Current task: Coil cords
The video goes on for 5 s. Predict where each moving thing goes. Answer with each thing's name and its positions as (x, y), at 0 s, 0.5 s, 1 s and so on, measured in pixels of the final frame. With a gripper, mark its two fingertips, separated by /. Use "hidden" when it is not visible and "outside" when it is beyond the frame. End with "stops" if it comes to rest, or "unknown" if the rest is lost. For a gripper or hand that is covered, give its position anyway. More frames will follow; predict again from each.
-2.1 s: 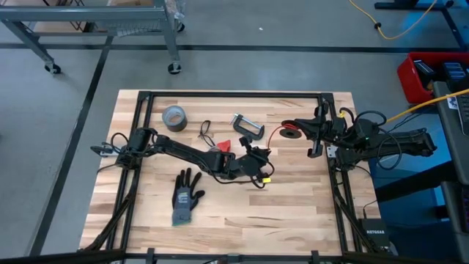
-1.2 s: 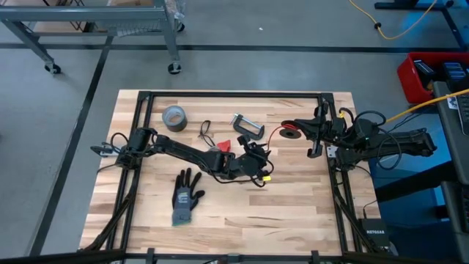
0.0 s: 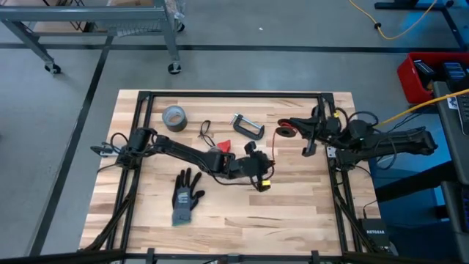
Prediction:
black spool of red wire: (286, 131) (267, 132) (266, 135) (265, 138) (265, 138) (265, 137) (265, 136) (265, 137) (264, 141) (264, 144) (264, 147)
robot's left gripper: (275, 161)/(275, 161) (277, 177)/(277, 178) (282, 187)/(282, 187) (280, 190)/(280, 190) (281, 185)/(281, 185) (280, 190)/(280, 190) (275, 194)/(275, 194) (270, 191)/(270, 192) (270, 180)/(270, 180) (275, 173)/(275, 173) (280, 165)/(280, 165)
robot's right gripper: (291, 119)/(291, 119) (272, 120)/(272, 120) (266, 124)/(266, 124) (265, 126)/(265, 126) (265, 125)/(265, 125) (266, 125)/(266, 125) (267, 124)/(267, 124) (266, 125)/(267, 125) (264, 132)/(264, 131) (263, 136)/(263, 136) (262, 141)/(262, 141)

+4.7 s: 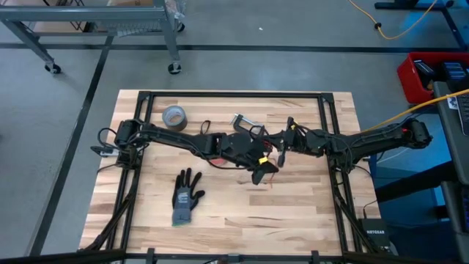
robot's left gripper: (278, 169)/(278, 169) (280, 167)/(280, 167) (279, 172)/(279, 172) (280, 171)/(280, 171) (268, 173)/(268, 173) (272, 167)/(272, 167) (274, 164)/(274, 164) (264, 150)/(264, 150) (253, 151)/(253, 151) (249, 151)/(249, 151) (256, 153)/(256, 154)
robot's right gripper: (262, 137)/(263, 137) (262, 141)/(262, 141) (261, 140)/(261, 140) (261, 141)/(261, 141) (261, 141)/(261, 141) (261, 140)/(262, 140) (258, 141)/(258, 141) (258, 144)/(258, 144) (263, 140)/(263, 140) (270, 136)/(270, 136) (274, 130)/(274, 130)

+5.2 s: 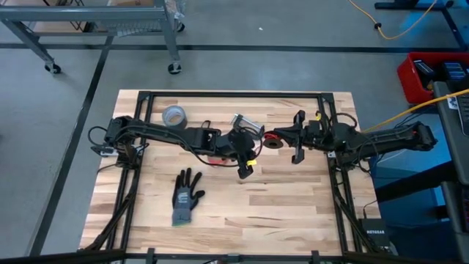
black spool of red wire: (273, 142) (273, 141) (273, 139) (273, 137) (269, 136) (262, 136) (258, 140) (256, 145) (255, 151) (255, 158) (257, 163)
robot's left gripper: (256, 153)/(256, 155) (255, 154)/(256, 156) (252, 157)/(253, 159) (250, 158)/(250, 159) (256, 162)/(256, 162) (265, 167)/(265, 167) (265, 167)/(265, 167) (267, 168)/(267, 168) (267, 166)/(267, 166) (262, 165)/(262, 165) (258, 162)/(258, 162)
robot's right gripper: (274, 129)/(274, 129) (274, 128)/(274, 128) (275, 127)/(275, 126) (275, 126)/(275, 126) (275, 119)/(275, 119) (266, 121)/(266, 121) (258, 129)/(258, 129) (254, 135)/(255, 135) (253, 143)/(253, 143) (253, 151)/(253, 151) (254, 156)/(254, 156)

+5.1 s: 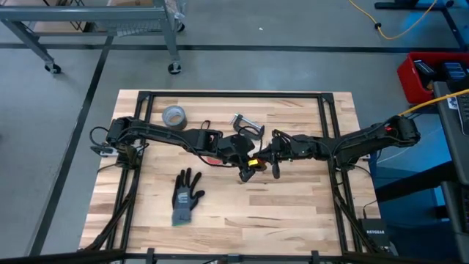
black spool of red wire: (257, 164) (260, 163) (262, 159) (262, 158) stops
robot's left gripper: (256, 162)/(256, 162) (250, 163)/(250, 163) (256, 162)/(256, 162) (255, 161)/(256, 163) (255, 164)/(255, 165) (245, 165)/(245, 165) (234, 162)/(234, 162) (228, 154)/(229, 154) (239, 149)/(239, 150) (260, 160)/(260, 161) (266, 154)/(267, 158)
robot's right gripper: (254, 156)/(254, 156) (256, 155)/(256, 155) (259, 149)/(259, 149) (260, 146)/(260, 146) (260, 146)/(260, 146) (261, 145)/(261, 144) stops

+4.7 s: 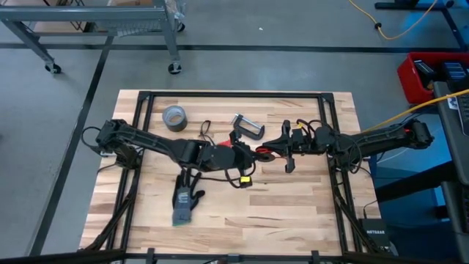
robot's left gripper: (263, 155)/(263, 155) (270, 151)/(272, 159) (277, 158)/(277, 164) (280, 157)/(281, 163) (280, 157)/(281, 163) (280, 157)/(281, 162) (278, 159)/(279, 165) (274, 157)/(275, 162) (270, 169)/(270, 175) (268, 164)/(268, 169) (269, 162)/(269, 168)

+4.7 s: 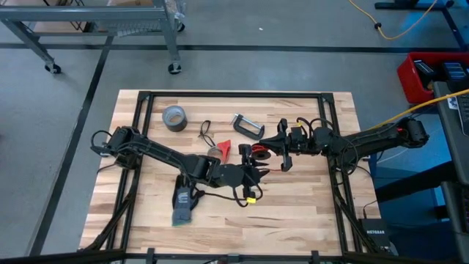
robot's left gripper: (268, 163)/(269, 168) (268, 164)/(268, 168) (268, 166)/(268, 166) (276, 168)/(276, 168) (275, 167)/(275, 168) (275, 166)/(275, 166) (276, 165)/(276, 165) (275, 162)/(276, 167) (274, 162)/(275, 169) (258, 156)/(259, 163) (235, 153)/(238, 159)

